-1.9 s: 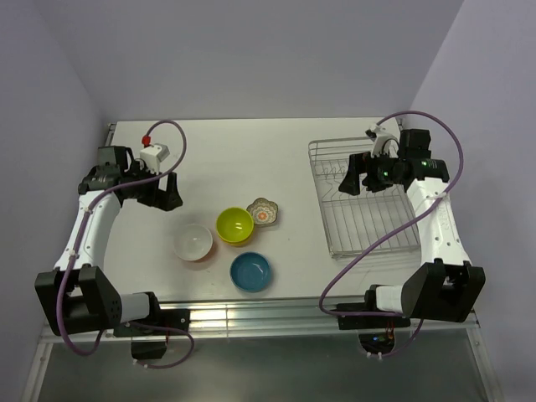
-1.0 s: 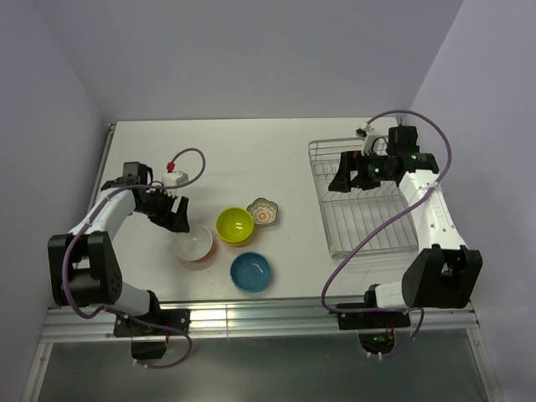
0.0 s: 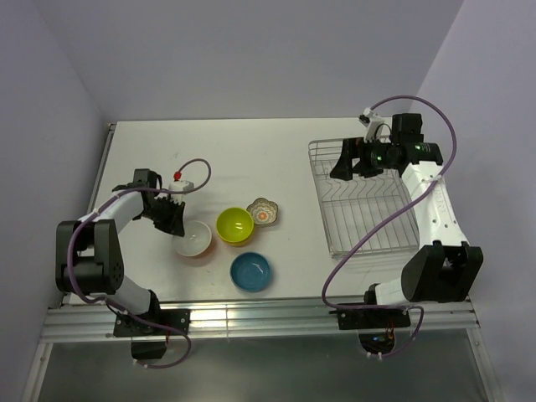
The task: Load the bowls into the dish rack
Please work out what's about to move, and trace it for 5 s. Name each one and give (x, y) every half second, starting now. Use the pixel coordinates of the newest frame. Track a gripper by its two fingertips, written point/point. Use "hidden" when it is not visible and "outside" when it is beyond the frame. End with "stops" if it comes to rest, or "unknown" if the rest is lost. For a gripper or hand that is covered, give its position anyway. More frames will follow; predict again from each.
orange bowl with white interior: (193, 240) (185, 235) (186, 205) (206, 160) (239, 151) (256, 155) (260, 158) (261, 161) (261, 162) (264, 162) (292, 150)
robot's left gripper: (183, 234)/(183, 234) (178, 231)/(178, 232) (164, 187)/(165, 188) (192, 144)/(193, 144) (228, 138)/(229, 138) (247, 146)/(248, 147) (251, 149)/(252, 149) (253, 151)/(253, 152) (253, 153)/(254, 153) (246, 151)/(263, 162) (242, 153)/(261, 164)
robot's right gripper: (331, 174)/(351, 170) (331, 166)/(351, 162) (327, 157)/(345, 155) (321, 140)/(334, 139) (296, 136)/(306, 133) (274, 150)/(284, 150) (268, 157)/(278, 162) (268, 158)/(273, 164) (268, 159)/(273, 165) (269, 161)/(276, 162) (293, 148)/(304, 143)

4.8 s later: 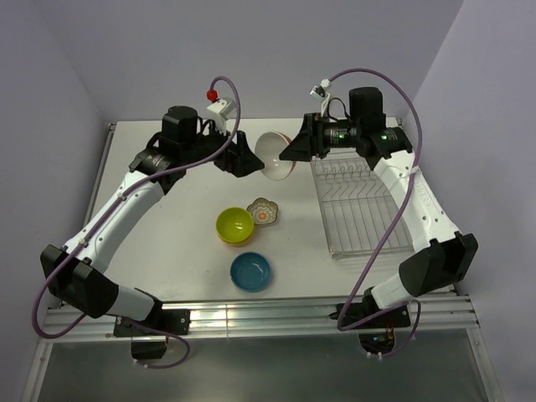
orange bowl with white interior: (276, 156) (325, 138) (359, 140) (377, 147) hidden hidden hidden hidden hidden (374, 164) (374, 164)
robot's left gripper: (245, 153)/(264, 164) (233, 150)/(253, 160) (228, 152)/(248, 160) (223, 153)/(243, 159) (220, 152)/(241, 159) (218, 153)/(239, 159) stops
robot's right gripper: (280, 155)/(289, 152) (327, 136)/(342, 127) (357, 152)/(370, 135) (374, 155)/(381, 136) (379, 159)/(383, 140) (381, 163)/(384, 144) (382, 163)/(384, 144) (383, 163)/(383, 144) (383, 165)/(384, 146) (383, 169)/(384, 144) (387, 166)/(387, 139)

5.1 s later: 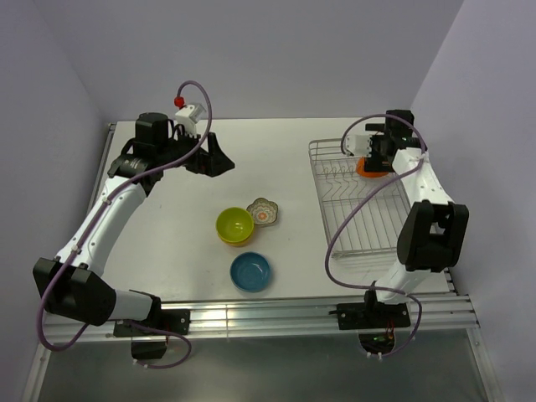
blue bowl: (250, 272) (250, 272) (250, 272) (250, 272) (251, 273) (253, 278) (259, 276) (262, 233) (254, 185) (254, 166) (259, 166)
robot's left gripper: (213, 158)/(234, 164) (205, 187)/(222, 198) (248, 234)/(245, 258) (263, 244)/(259, 261) (267, 251)/(263, 262) (264, 261)/(263, 265) (269, 262)/(268, 263) (266, 221)/(266, 222) (233, 155)/(233, 156) (242, 162)/(242, 162) (247, 165)/(247, 165)
robot's right gripper: (388, 162)/(390, 135) (370, 153)/(388, 127) (351, 178)/(374, 165) (356, 178)/(377, 174) (363, 172)/(384, 169) (365, 169)/(386, 166) (369, 157)/(391, 154) (365, 143)/(388, 134) (318, 151)/(330, 145) (283, 162)/(291, 163) (270, 158)/(280, 163)

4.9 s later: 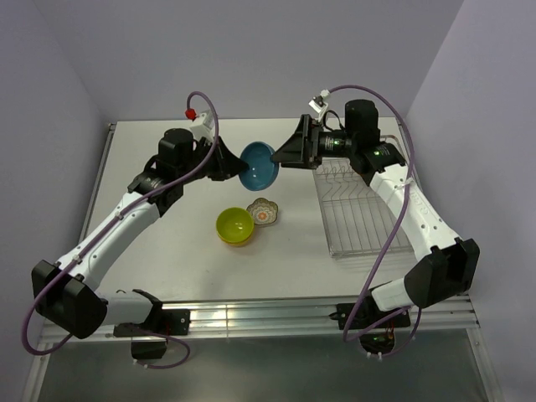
blue bowl: (259, 166) (260, 169) (260, 171) (260, 172) (265, 172) (280, 168) (316, 157) (348, 148) hidden hidden hidden
robot's left gripper: (246, 165)/(247, 165) (248, 169)/(249, 169) (249, 172)/(249, 171) (248, 172)/(249, 172) (245, 175)/(258, 174) (243, 176)/(261, 174) (243, 176)/(261, 174) (244, 176)/(262, 175) (234, 173)/(253, 172) (229, 173)/(249, 171) (228, 172)/(248, 171)
robot's right gripper: (271, 157)/(281, 163) (264, 163)/(273, 168) (265, 168)/(273, 173) (266, 171)/(273, 175) (271, 170)/(278, 173) (283, 168)/(291, 169) (321, 150)/(332, 148) (349, 156)/(361, 146) (352, 166)/(358, 151) (353, 157)/(356, 140) (346, 161)/(347, 145)

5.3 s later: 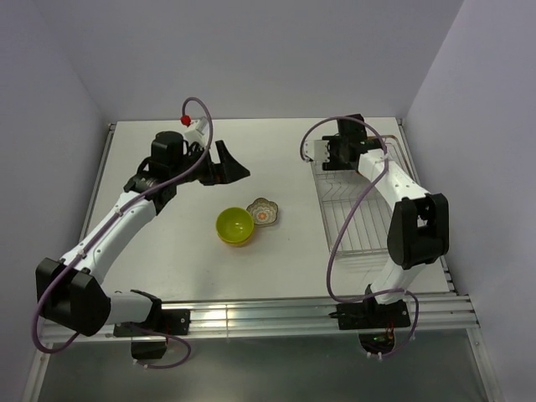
lime green bowl: (234, 225) (234, 225) (234, 225) (234, 225) (234, 225) (234, 225) (234, 225) (234, 225) (235, 224) (243, 210) (254, 179)
robot's left gripper: (230, 174)/(249, 172) (229, 173)/(248, 171) (229, 174)/(248, 172) (228, 172)/(247, 171) (218, 174)/(239, 173) (200, 184)/(218, 190) (209, 201)/(221, 207) (219, 211)/(227, 216) (224, 215)/(225, 216) (230, 202)/(231, 203) (241, 168)/(242, 168)
robot's right gripper: (344, 161)/(344, 145) (344, 167)/(343, 151) (344, 170)/(344, 155) (345, 174)/(344, 152) (351, 167)/(353, 142) (339, 168)/(355, 146) (325, 178)/(345, 173) (330, 174)/(349, 174) (330, 176)/(349, 175) (328, 173)/(345, 173) (316, 156)/(329, 159)

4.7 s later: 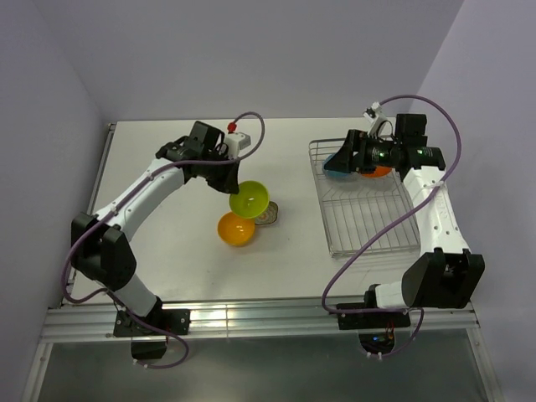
lime green bowl: (249, 199) (257, 166) (260, 157) (262, 157) (262, 157) (270, 158) (280, 158) (324, 161) (359, 185) (390, 215) (399, 222)
robot's left gripper: (237, 191)/(238, 191) (244, 159)/(245, 159) (246, 156)/(247, 156) (249, 154)/(250, 154) (250, 156)/(251, 156) (248, 157)/(251, 157) (242, 159)/(259, 157) (238, 164)/(257, 163) (233, 162)/(254, 161) (226, 158)/(249, 157) (220, 158)/(243, 155)
robot's right gripper: (325, 166)/(341, 166) (294, 158)/(307, 160) (275, 153)/(288, 159) (267, 154)/(280, 162) (265, 156)/(274, 163) (266, 158)/(274, 164) (278, 158)/(288, 163) (320, 162)/(335, 163) (355, 190)/(376, 186) (377, 217)/(400, 212) (390, 229)/(414, 224)

